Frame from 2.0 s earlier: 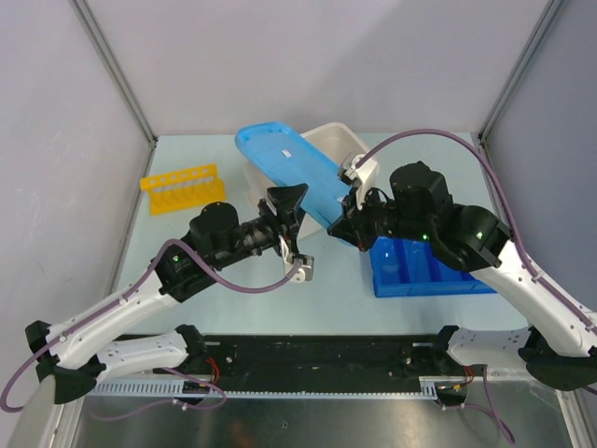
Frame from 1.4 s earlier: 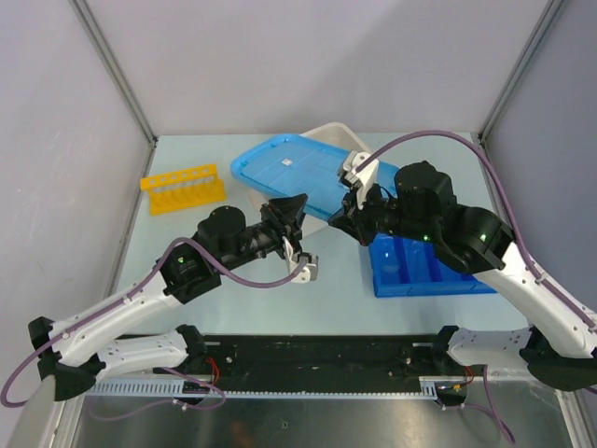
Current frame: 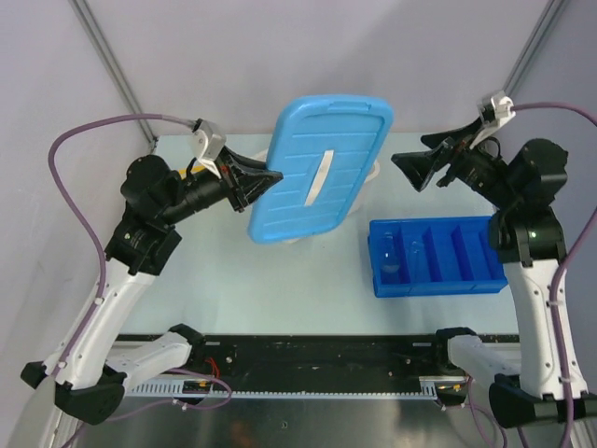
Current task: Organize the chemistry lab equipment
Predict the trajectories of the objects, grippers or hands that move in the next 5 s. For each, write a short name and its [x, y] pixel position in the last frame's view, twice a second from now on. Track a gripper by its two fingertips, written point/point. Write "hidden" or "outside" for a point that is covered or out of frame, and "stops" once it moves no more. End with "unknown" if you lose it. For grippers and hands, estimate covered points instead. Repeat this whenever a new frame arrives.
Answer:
light blue plastic lid: [319, 169] [320, 213] [319, 213] [331, 195] [309, 161] [284, 137] [290, 145] [303, 154] [305, 164] [308, 165] [311, 168]
robot's left gripper: [277, 167]/[281, 173] [280, 202]/[281, 206] [271, 194]/[273, 198] [235, 171]/[259, 184] [213, 169]/[243, 179] [202, 176]/[234, 181] [209, 182]/[239, 183] [219, 186]/[246, 187] [231, 191]/[254, 190] [243, 194]/[260, 193] [247, 194]/[263, 193]
robot's right gripper: [394, 155]/[421, 137] [380, 173]/[388, 160] [373, 181]/[373, 178] [371, 153]/[371, 152] [358, 110]/[358, 113] [338, 100]/[338, 103] [346, 116]/[346, 119] [357, 128]/[357, 132] [360, 143]/[359, 147] [365, 143]/[364, 150] [384, 143]/[387, 158]

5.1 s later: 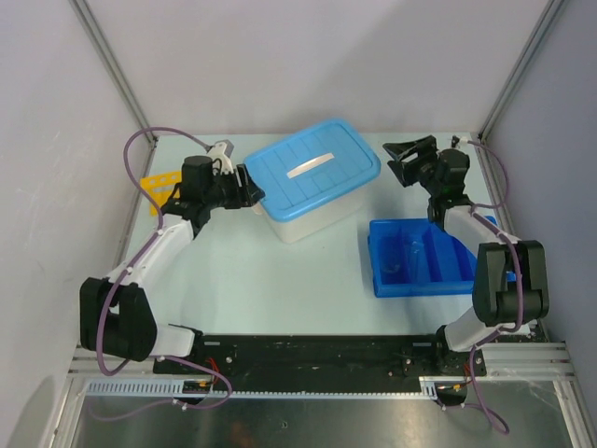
robot's left gripper: [247, 194]/[263, 193] [247, 194]/[263, 193] [248, 194]/[264, 192] [238, 194]/[263, 190] [245, 207]/[266, 201] [254, 211]/[267, 202] [260, 204]/[267, 194] [262, 202]/[267, 192] [262, 198]/[264, 192] [259, 194]/[264, 189] [256, 187]/[269, 183]
robot's right gripper: [387, 145]/[391, 160] [377, 141]/[390, 152] [367, 159]/[372, 163] stops

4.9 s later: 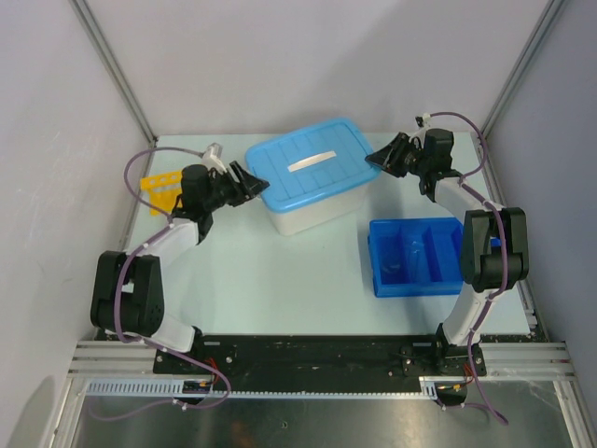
robot's left gripper: [257, 189]/[268, 184] [255, 184]/[270, 180] [255, 181]/[268, 178] [253, 180]/[265, 178] [253, 180]/[266, 178] [253, 180]/[265, 178] [254, 180]/[266, 179] [253, 180]/[265, 179] [250, 181]/[267, 179] [243, 185]/[269, 181] [232, 169]/[259, 179]
robot's right gripper: [367, 160]/[372, 163] [367, 159]/[372, 162] [365, 158]/[373, 163] [368, 152]/[383, 164] [364, 153]/[375, 164] [361, 153]/[368, 161] [362, 151]/[371, 155] [361, 151]/[372, 153] [356, 152]/[374, 154] [365, 143]/[389, 148] [386, 166]/[414, 166]

